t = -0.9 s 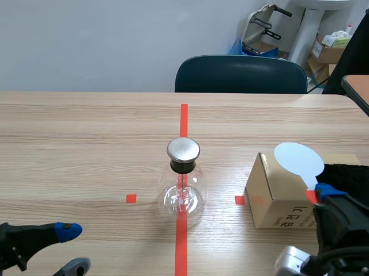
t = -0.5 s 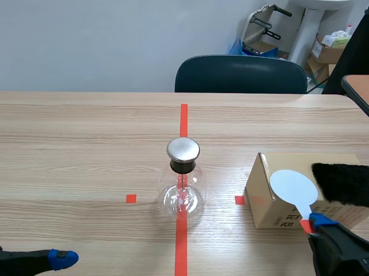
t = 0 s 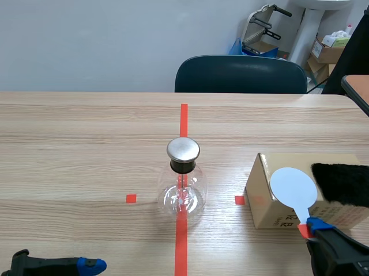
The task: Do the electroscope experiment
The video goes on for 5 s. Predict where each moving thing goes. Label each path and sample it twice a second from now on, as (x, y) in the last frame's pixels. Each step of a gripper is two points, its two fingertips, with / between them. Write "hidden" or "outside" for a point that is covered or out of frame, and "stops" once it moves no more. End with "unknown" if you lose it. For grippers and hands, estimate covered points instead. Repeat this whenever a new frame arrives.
robot's left gripper: (103, 269)/outside (124, 269)/outside (109, 227)/(124, 255) (108, 227)/(122, 256) (108, 227)/(122, 256) (108, 227)/(122, 256) (108, 227)/(122, 256) (108, 227)/(122, 256) (108, 227)/(122, 256) (87, 179)/(104, 195) (46, 110)/(68, 116)
robot's right gripper: (311, 229)/(311, 229) (303, 245)/(320, 213) (300, 250)/(324, 206) (300, 250)/(324, 206) (300, 250)/(324, 206) (300, 250)/(324, 206) (300, 250)/(324, 206) (300, 250)/(324, 206) (305, 254)/(342, 208) (327, 269)/outside (314, 151)/outside

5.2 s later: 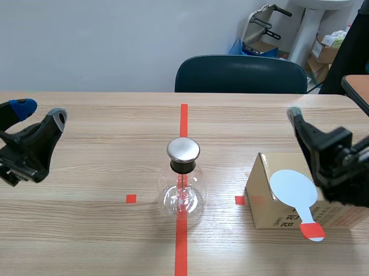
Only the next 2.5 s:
robot's left gripper: (36, 104)/(60, 110) (20, 134)/(53, 143) (3, 138)/(40, 146) (1, 139)/(40, 147) (9, 147)/(46, 154) unknown
robot's right gripper: (295, 118)/outside (246, 129)/(304, 91) (244, 144)/(298, 104) (244, 144)/(298, 103) (242, 136)/(298, 96) unknown

